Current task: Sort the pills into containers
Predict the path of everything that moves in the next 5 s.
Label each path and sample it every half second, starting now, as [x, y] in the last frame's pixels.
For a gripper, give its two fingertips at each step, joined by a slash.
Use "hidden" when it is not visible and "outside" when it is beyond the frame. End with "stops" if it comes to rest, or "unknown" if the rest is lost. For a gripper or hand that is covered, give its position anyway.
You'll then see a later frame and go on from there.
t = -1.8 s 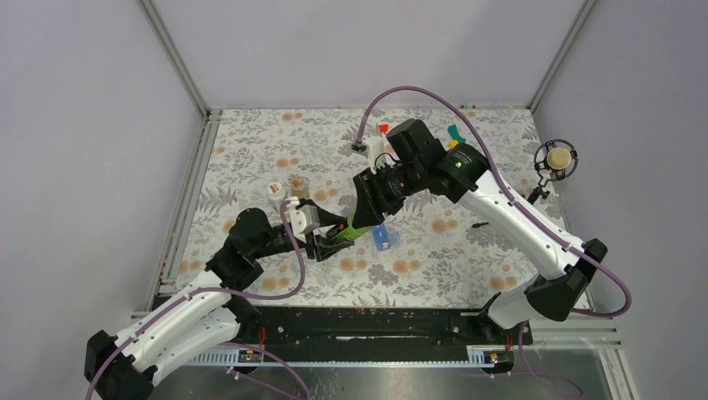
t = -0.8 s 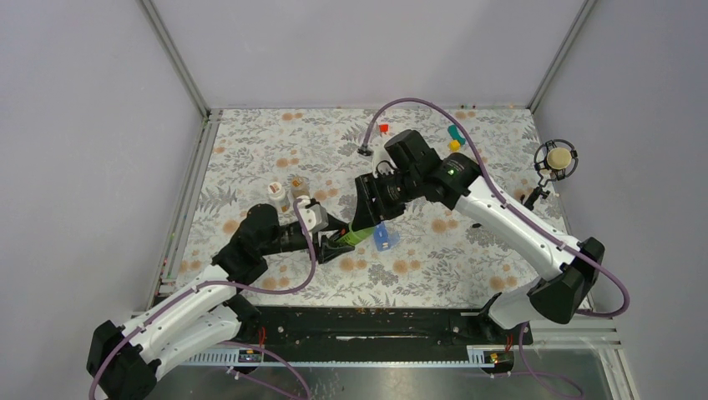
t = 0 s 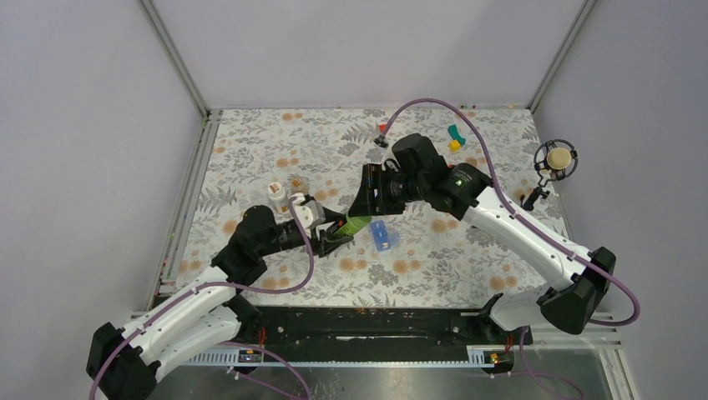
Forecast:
robot's right gripper: [350, 212]/[366, 211] [349, 202]/[366, 201] [345, 193]/[372, 192] [368, 194]/[395, 178] [366, 236]/[377, 206] [356, 225]/[368, 198] [354, 204]/[376, 184] [355, 207]/[375, 185] [362, 233]/[371, 205] [356, 227]/[362, 213] [347, 206]/[363, 201]

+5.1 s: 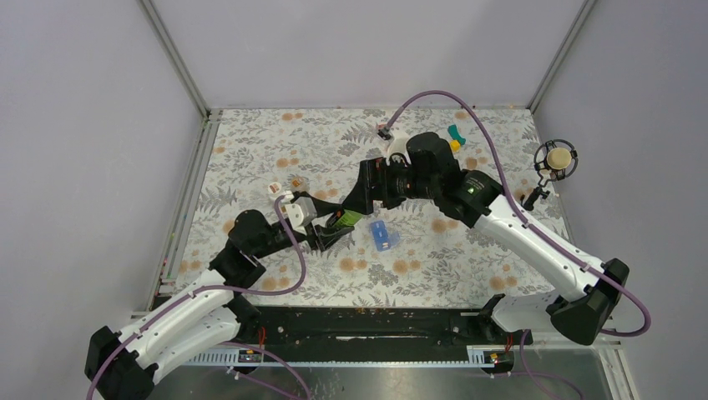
green pill bottle: [345, 215] [348, 216] [352, 223] stops
robot's left gripper: [346, 207]/[353, 224] [350, 216]/[356, 235] [355, 221]/[358, 240] stops
robot's right gripper: [344, 204]/[367, 196] [370, 241]/[375, 208] [359, 226]/[371, 196] [350, 199]/[372, 176] [366, 235]/[373, 203] [354, 231]/[364, 204] [349, 196]/[372, 178] [366, 233]/[373, 199] [363, 237]/[368, 208] [354, 225]/[365, 198] [360, 233]/[366, 211]

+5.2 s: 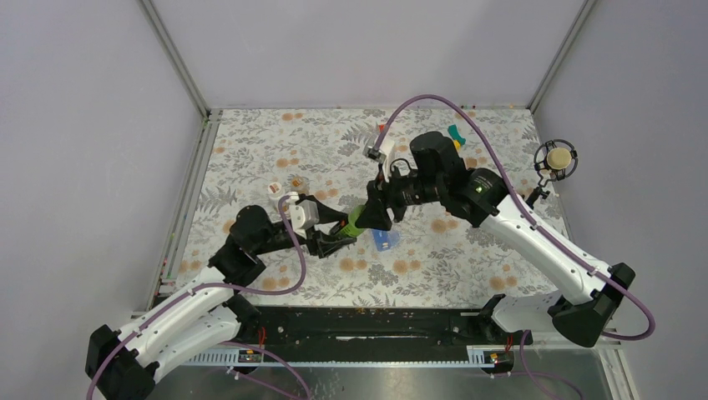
green pill bottle: [350, 223] [343, 214] [356, 224] [354, 221] [353, 218] [350, 215] [347, 213] [346, 212] [356, 230] stops
robot's left gripper: [352, 218]/[357, 237] [346, 205]/[355, 222] [355, 219]/[359, 237] [356, 222]/[360, 240] [351, 210]/[358, 227] [356, 222]/[360, 241] [351, 212]/[358, 230] [343, 203]/[352, 219] [359, 226]/[361, 245] [363, 233]/[362, 252] [361, 234]/[361, 253]
robot's right gripper: [356, 223]/[363, 209] [339, 203]/[364, 191] [361, 241]/[369, 210] [353, 229]/[360, 214] [342, 204]/[366, 187] [359, 235]/[368, 207] [351, 214]/[361, 202] [338, 205]/[364, 187] [371, 251]/[376, 213] [368, 243]/[374, 212] [361, 240]/[365, 221]

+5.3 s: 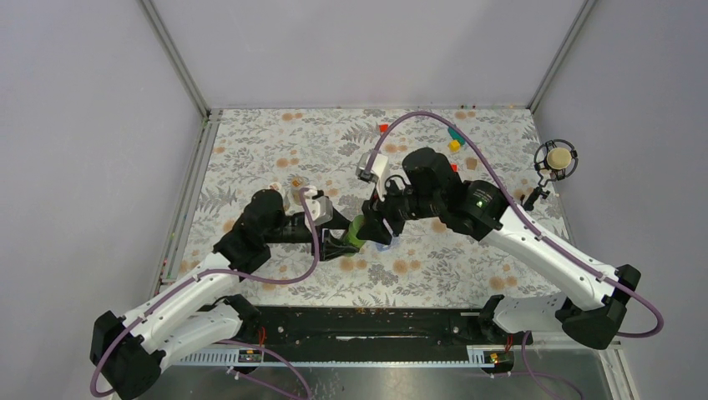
green pill bottle: [355, 232] [351, 214] [351, 215] [354, 215] hidden [438, 218] [437, 218] [439, 216] [437, 213] [431, 209] [425, 206]
robot's left gripper: [358, 229]/[360, 248] [354, 208]/[360, 226] [354, 211]/[360, 228] [354, 208]/[362, 229] [337, 189]/[360, 210] [343, 209]/[367, 214] [361, 230]/[381, 228] [368, 229]/[381, 226] [373, 231]/[381, 229] stops
robot's right gripper: [357, 234]/[364, 217] [354, 205]/[369, 197] [348, 213]/[370, 199] [349, 216]/[364, 208] [414, 186]/[434, 186] [435, 211]/[453, 213] [428, 211]/[456, 214] [433, 208]/[454, 211] [422, 243]/[431, 245] [407, 240]/[414, 243] [391, 229]/[397, 232]

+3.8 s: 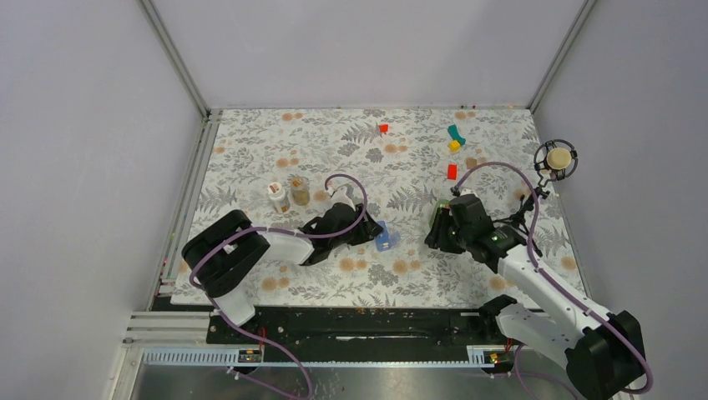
green pill bottle: [439, 214] [433, 211] [427, 207] [423, 204] [417, 206] [417, 206] [417, 205] [417, 204] [415, 203] hidden hidden
robot's right gripper: [426, 240]/[437, 242] [413, 243]/[420, 246] [395, 229]/[401, 232] [389, 231]/[396, 234] [395, 232]/[406, 238] [408, 239]/[415, 243] [396, 242]/[404, 246] [388, 244]/[398, 248] [385, 244]/[395, 247] stops

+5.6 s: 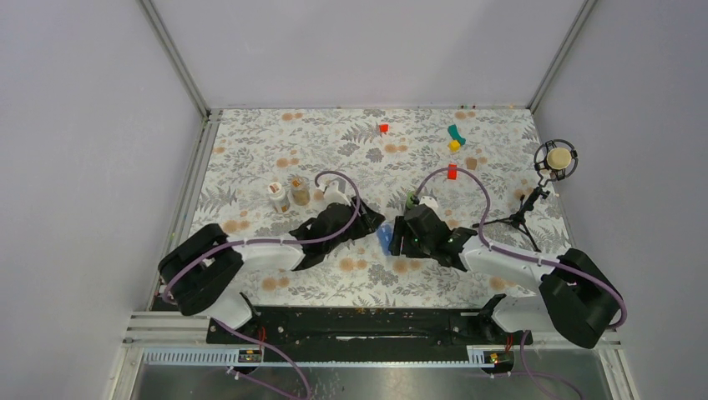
blue pill organizer: [386, 240] [386, 240] [387, 240] [386, 240] [381, 241] [377, 242] [373, 244] [369, 244] stops
robot's left gripper: [372, 220]/[383, 217] [334, 225]/[347, 218] [325, 228]/[339, 219] [329, 235]/[345, 227] [339, 234]/[356, 225] [354, 230]/[366, 224] [356, 233]/[364, 227] [357, 232]/[361, 229] [357, 230]/[361, 228] [353, 231]/[356, 228] [352, 230]/[355, 227]
robot's right gripper: [389, 247]/[408, 248] [380, 246]/[403, 240] [379, 245]/[397, 238] [377, 241]/[392, 235] [376, 241]/[389, 236] [367, 242]/[379, 235] [364, 243]/[375, 237] [359, 244]/[370, 239] [359, 241]/[370, 238] [364, 233]/[379, 233] [378, 231]/[381, 231]

